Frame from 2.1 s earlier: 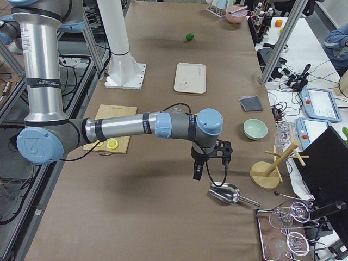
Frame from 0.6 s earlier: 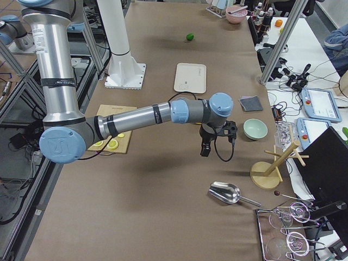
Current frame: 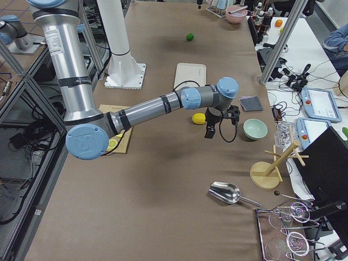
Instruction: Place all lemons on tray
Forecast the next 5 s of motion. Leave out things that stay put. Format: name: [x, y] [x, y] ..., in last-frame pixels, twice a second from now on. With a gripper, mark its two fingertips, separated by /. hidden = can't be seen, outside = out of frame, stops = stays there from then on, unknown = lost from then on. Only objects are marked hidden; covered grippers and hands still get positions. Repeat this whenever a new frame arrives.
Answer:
yellow lemon: [199, 119] [199, 119] [199, 119] [199, 119] [199, 119] [199, 119] [199, 118] [199, 115] [202, 97] [201, 86] [196, 84]
green lime: [190, 37] [190, 37] [190, 37] [190, 37] [190, 37] [190, 37] [189, 37] [188, 37] [196, 40] [200, 48] [198, 60]
left gripper: [200, 9]/[199, 7] [196, 20]/[196, 17] [193, 31]/[193, 28] [192, 36]/[192, 33] [191, 38]/[191, 34] [191, 39]/[191, 35] [190, 39]/[190, 35] [188, 39]/[188, 36] [196, 42]/[196, 38] [200, 49]/[200, 45] [198, 61]/[198, 57]
right gripper: [208, 138]/[209, 133] [208, 131]/[208, 125] [207, 124]/[207, 118] [206, 121]/[205, 114] [204, 122]/[203, 115] [202, 123]/[201, 116] [201, 123]/[201, 116] [201, 119]/[201, 112] [204, 101]/[203, 94] [203, 90]/[203, 83] [199, 88]/[198, 81]

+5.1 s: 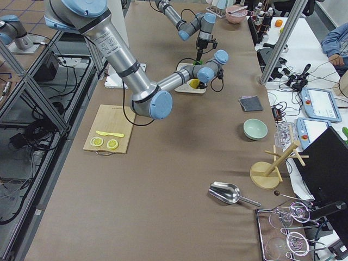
left gripper: [198, 64]/[198, 60] [201, 59]/[201, 55] [204, 54]/[204, 50] [207, 39]/[207, 35] [210, 18]/[210, 15] outside outside outside outside outside outside
right gripper: [198, 88]/[197, 81] [198, 89]/[197, 82] [197, 90]/[197, 83] [202, 94]/[201, 87] [209, 103]/[209, 97] [207, 125]/[207, 119] [205, 148]/[206, 141] [205, 162]/[205, 156] [205, 173]/[206, 167] [205, 181]/[206, 176] [205, 181]/[206, 176]

